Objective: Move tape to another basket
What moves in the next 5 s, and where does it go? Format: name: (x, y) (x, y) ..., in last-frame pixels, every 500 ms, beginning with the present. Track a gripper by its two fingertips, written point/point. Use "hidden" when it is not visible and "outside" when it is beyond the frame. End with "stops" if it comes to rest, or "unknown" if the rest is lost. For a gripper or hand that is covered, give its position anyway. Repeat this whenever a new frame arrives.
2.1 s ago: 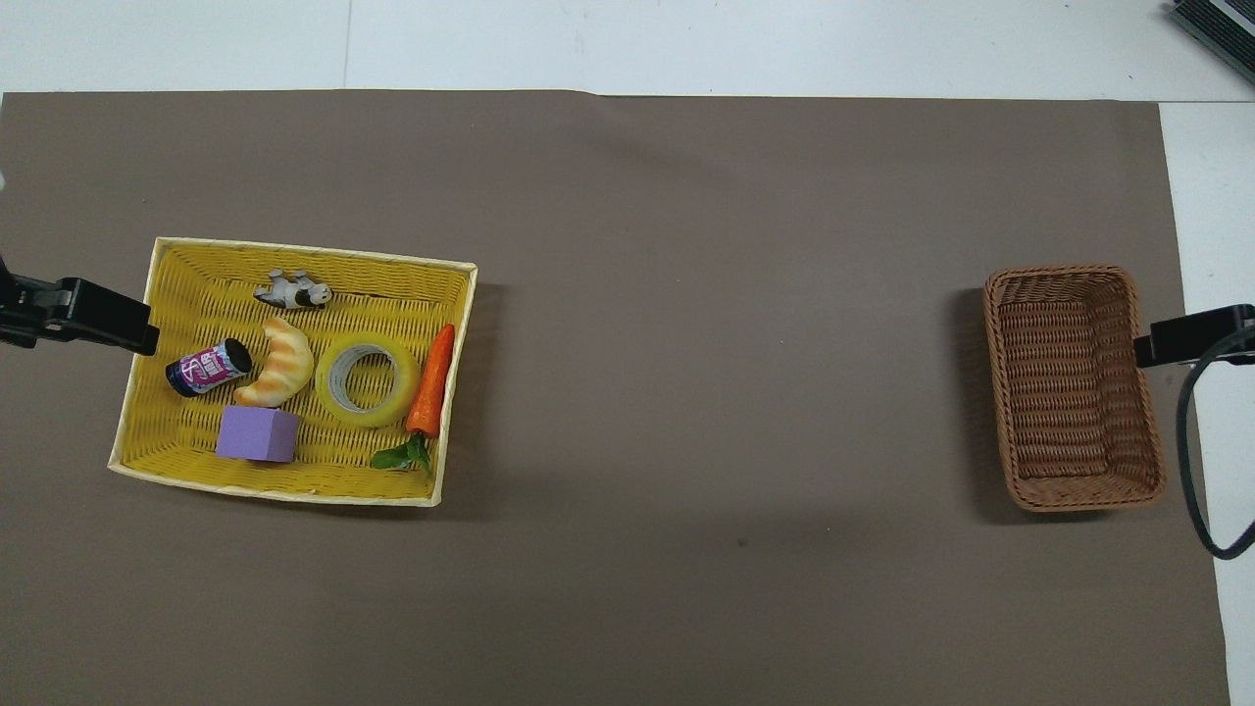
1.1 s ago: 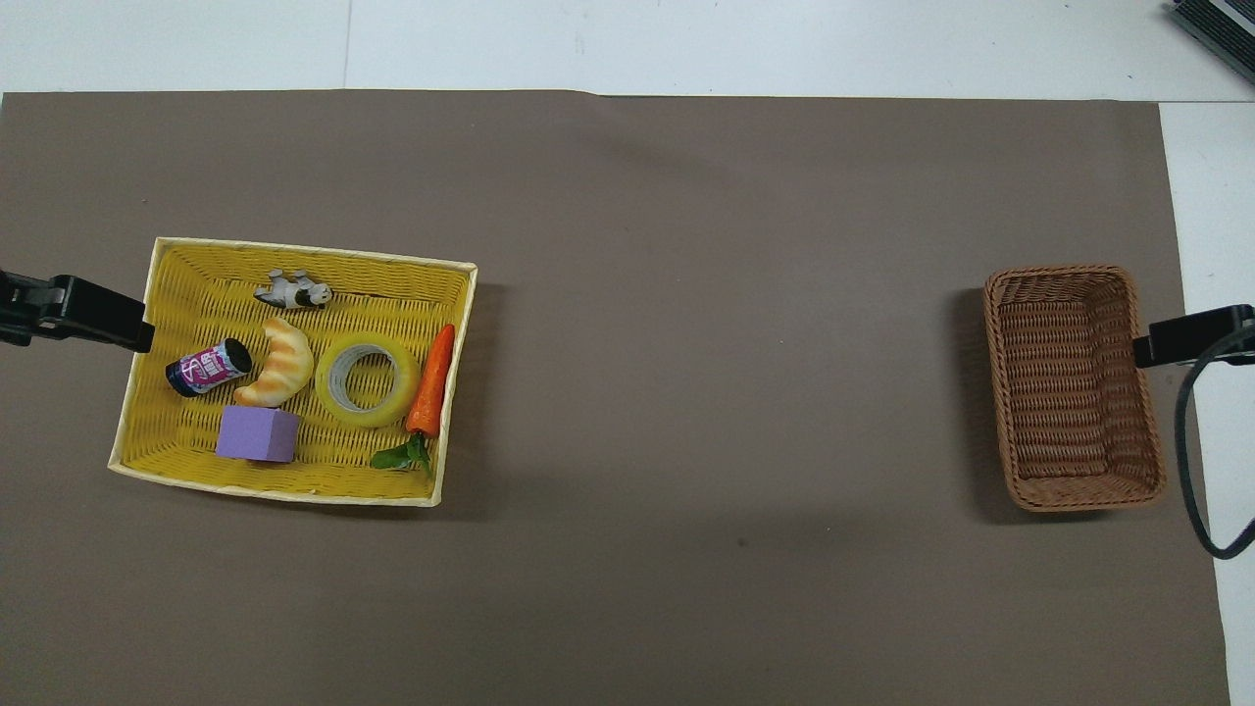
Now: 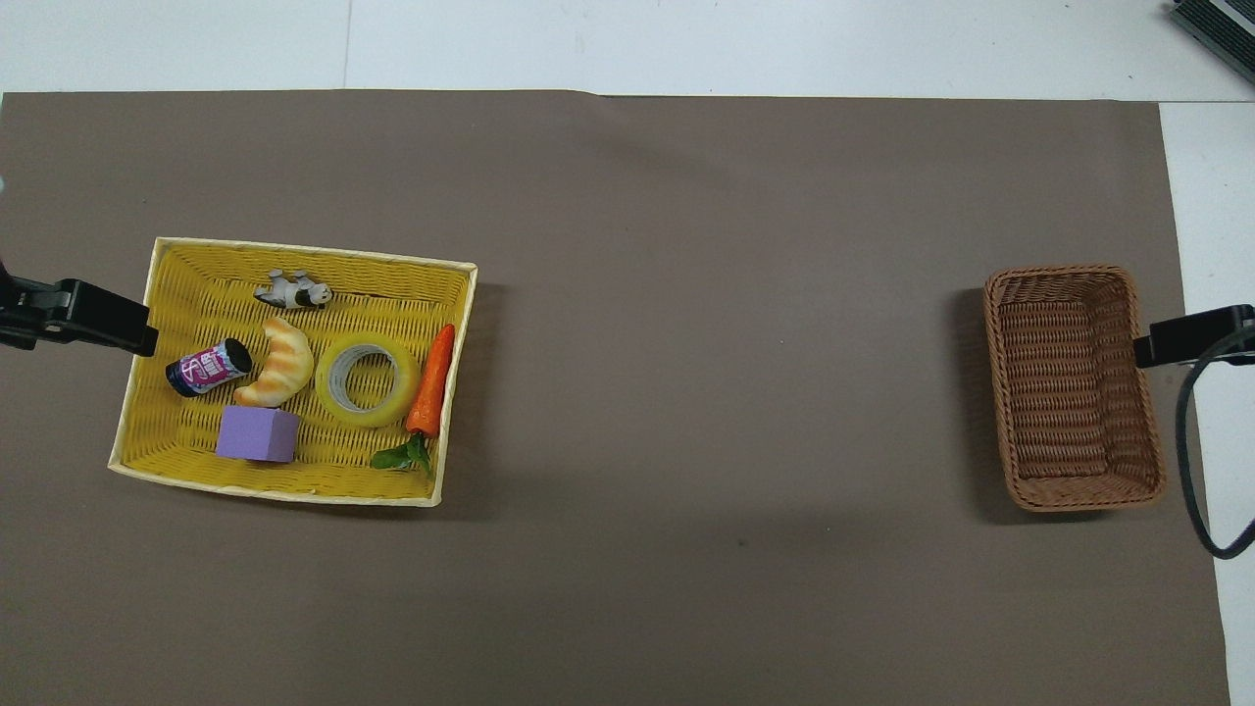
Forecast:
robot's left gripper: (149, 342)/(36, 336) (167, 342)/(55, 352) (189, 338)/(83, 356) (217, 330)/(119, 354) (259, 326)/(172, 354) (330, 336)/(253, 358) (358, 368)/(287, 388) (361, 374)/(292, 393) (369, 379)/(310, 397) (352, 391)/(336, 396) (342, 365)/(325, 370)

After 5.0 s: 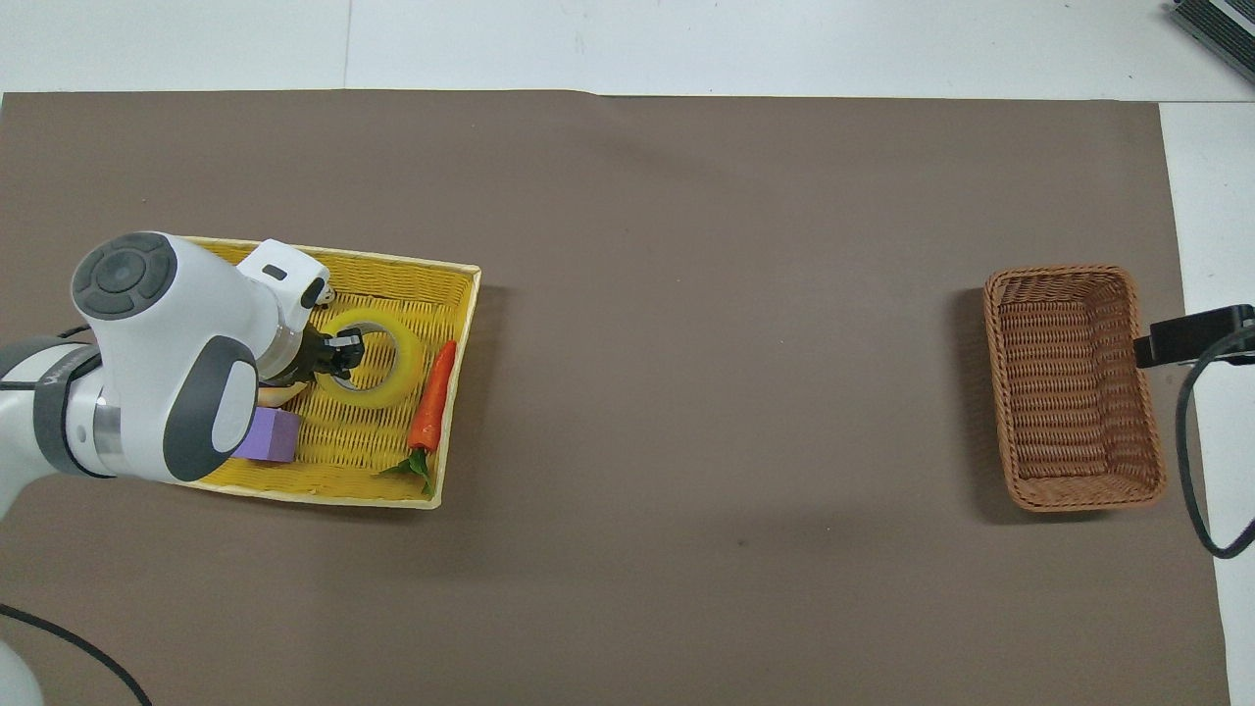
yellow tape roll: (369, 357) (363, 349) (363, 319) (449, 340) (594, 394) (675, 429) hidden hidden hidden hidden hidden
robot's left gripper: (341, 363)/(324, 368) (308, 328)/(290, 334) (319, 327)/(299, 332) (455, 366)/(435, 372) (587, 418)/(568, 427) (679, 469)/(661, 478) (725, 474)/(706, 482) (728, 468)/(709, 477) (720, 460)/(702, 470) (711, 464)/(693, 475) (716, 454)/(698, 465)
robot's right gripper: outside/(1145, 352) (1251, 370)/(1134, 379) (1146, 356)/(1041, 371) (969, 357)/(877, 368) (886, 389)/(809, 392) (870, 405)/(795, 407) (891, 405)/(821, 405) (879, 424)/(814, 423) (867, 426)/(806, 420) (852, 429)/(792, 423) (830, 440)/(773, 431)

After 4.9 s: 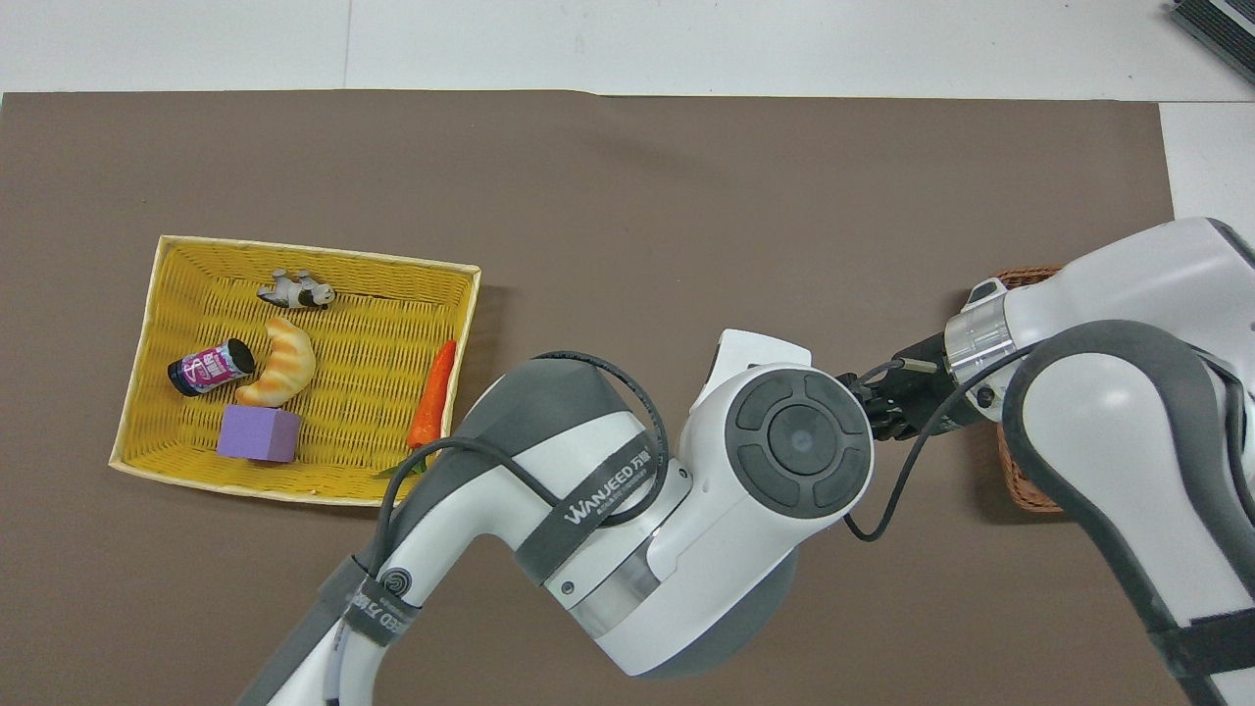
yellow tape roll: hidden hidden hidden hidden (780, 420) (818, 399) (961, 372) (1025, 365) (1068, 367) (1057, 368) (1055, 365)
robot's left gripper: (715, 459)/(697, 469) (718, 448)/(700, 459) (724, 443)/(706, 454) (752, 417)/(689, 457) (765, 386)/(681, 447) (666, 332)/(578, 384) (473, 264)/(386, 301) (318, 246)/(229, 262) (238, 265)/(144, 266) (196, 288)/(93, 281) (167, 322)/(55, 309)
robot's right gripper: (835, 439)/(776, 431) (817, 439)/(772, 428) (803, 439)/(778, 430) (801, 436)/(783, 429) (800, 436)/(783, 429) (877, 406)/(860, 397) (1039, 371)/(1018, 368) (1111, 356)/(1091, 361) (1108, 359)/(1089, 364) (1117, 357)/(1081, 368) (1149, 334)/(1087, 353)

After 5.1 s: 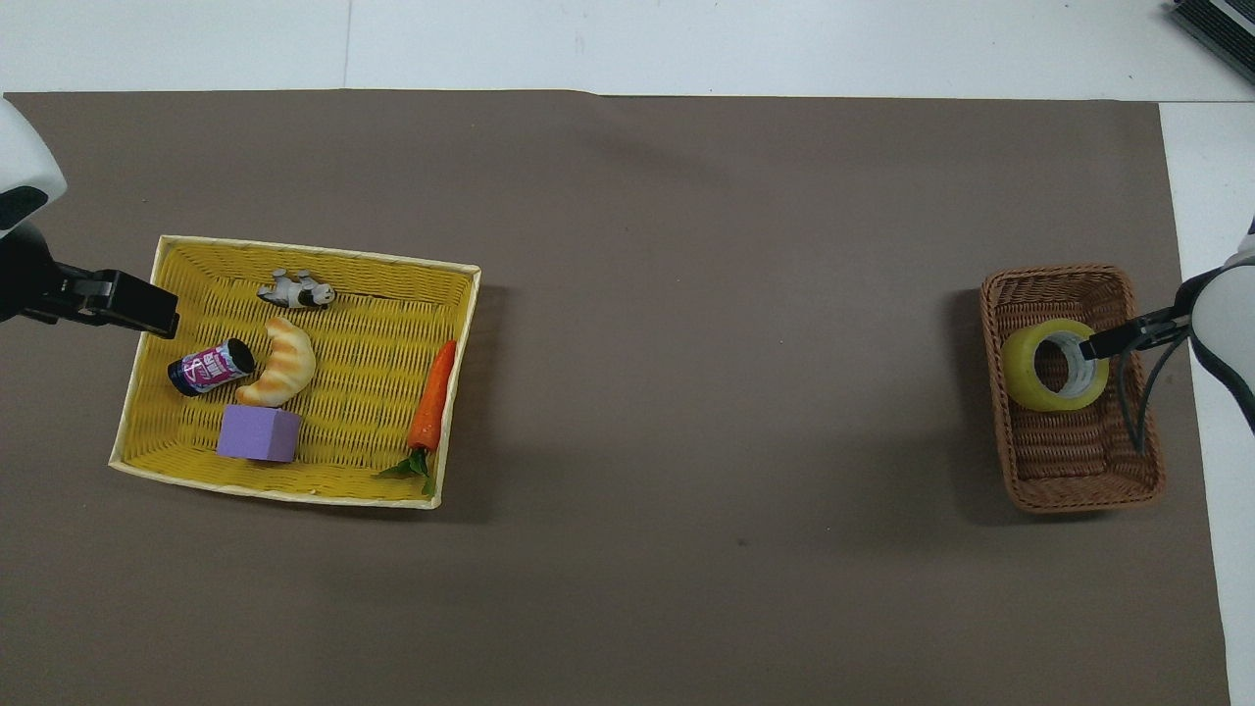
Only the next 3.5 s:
robot's left gripper: (166, 324)/(53, 311) (156, 318)/(43, 306) (152, 320)/(38, 308) (147, 342)/(32, 330) (137, 346)/(20, 334) stops
robot's right gripper: (1153, 326)/(1087, 344) (1108, 334)/(1029, 329) (1216, 340)/(1119, 323) (1246, 357)/(1136, 346) (1241, 374)/(1135, 374) (1244, 365)/(1137, 366) outside/(1161, 363) outside/(1161, 363)

